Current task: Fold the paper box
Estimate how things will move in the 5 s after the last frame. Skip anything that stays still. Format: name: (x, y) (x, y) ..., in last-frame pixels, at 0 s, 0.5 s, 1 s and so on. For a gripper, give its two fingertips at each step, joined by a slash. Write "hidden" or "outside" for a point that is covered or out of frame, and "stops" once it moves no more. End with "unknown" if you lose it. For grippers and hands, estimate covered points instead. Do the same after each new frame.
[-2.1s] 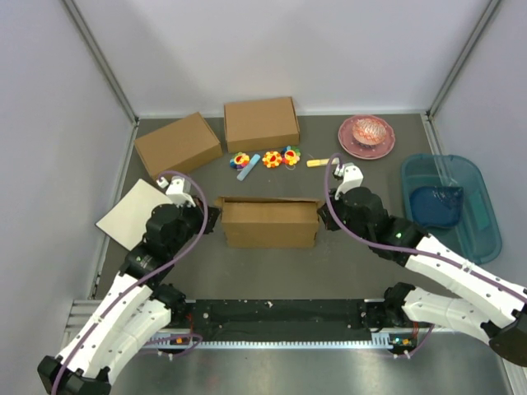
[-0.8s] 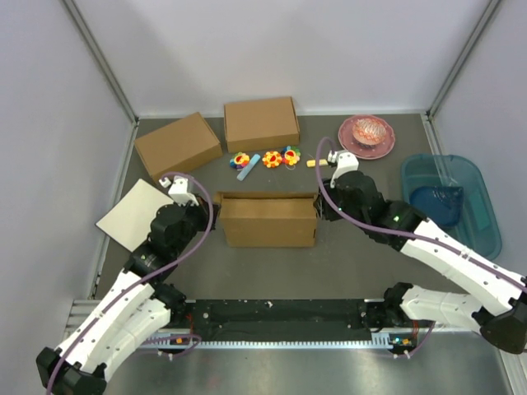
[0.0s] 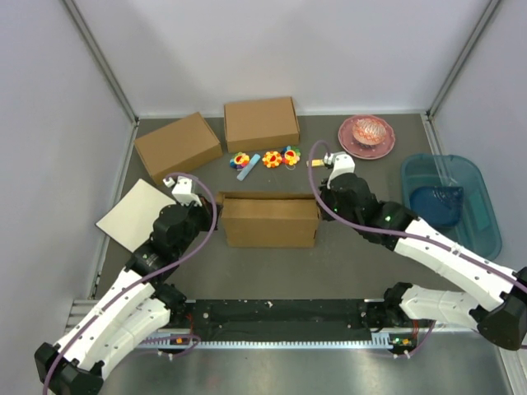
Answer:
robot's left gripper: (220, 205)/(220, 205) (216, 206)/(220, 206) (207, 199)/(215, 199) (212, 198)/(216, 198) (217, 198)/(217, 198) (218, 200)/(218, 200) (218, 200)/(218, 200) (218, 200)/(218, 200) (220, 200)/(220, 200) (221, 201)/(221, 201) (223, 204)/(223, 204)

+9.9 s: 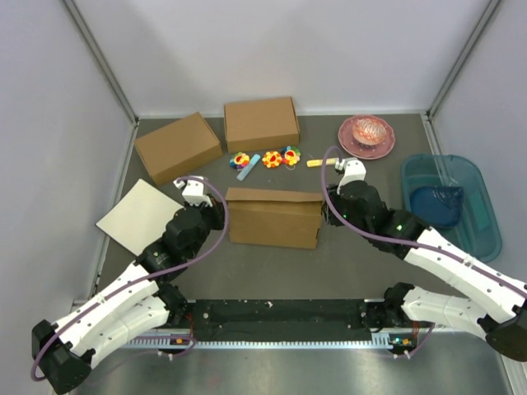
brown cardboard box: (274, 218) (274, 217) (275, 216) (274, 216) (274, 217) (274, 217) (274, 217) (275, 219) (275, 219) (275, 221) (273, 233)
robot's left gripper: (226, 203)/(226, 203) (226, 203)/(226, 203) (226, 203)/(226, 203) (226, 203)/(226, 203) (226, 203)/(226, 203) (220, 207)/(224, 207) (211, 191)/(214, 191) (238, 197)/(238, 197) (220, 191)/(230, 191) (228, 202)/(231, 202) (229, 222)/(230, 222)
robot's right gripper: (323, 206)/(331, 204) (324, 199)/(325, 199) (324, 203)/(324, 203) (325, 206)/(330, 206) (320, 189)/(321, 188) (320, 202)/(320, 202) (320, 201)/(321, 201) (320, 202)/(320, 202) (318, 197)/(327, 196) (319, 203)/(324, 203) (316, 221)/(323, 221)

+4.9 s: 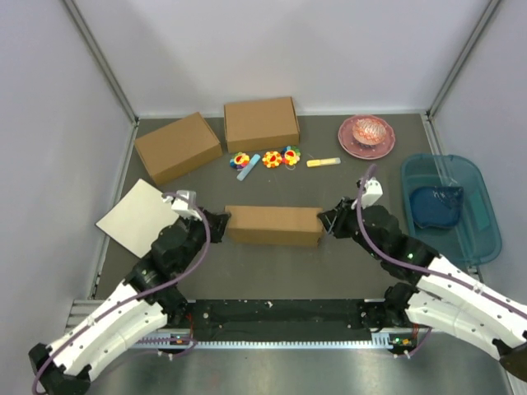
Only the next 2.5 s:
brown cardboard box: (274, 225) (270, 262) (270, 268) (273, 261) (277, 236) (278, 225)
robot's left gripper: (228, 214)/(229, 214) (214, 228)/(224, 232) (214, 249)/(231, 245) (228, 251)/(236, 249) (230, 221)/(237, 218) (219, 205)/(235, 199)
robot's right gripper: (319, 215)/(324, 215) (316, 249)/(330, 245) (309, 263)/(328, 262) (308, 254)/(317, 255) (312, 220)/(318, 222) (319, 204)/(339, 208)

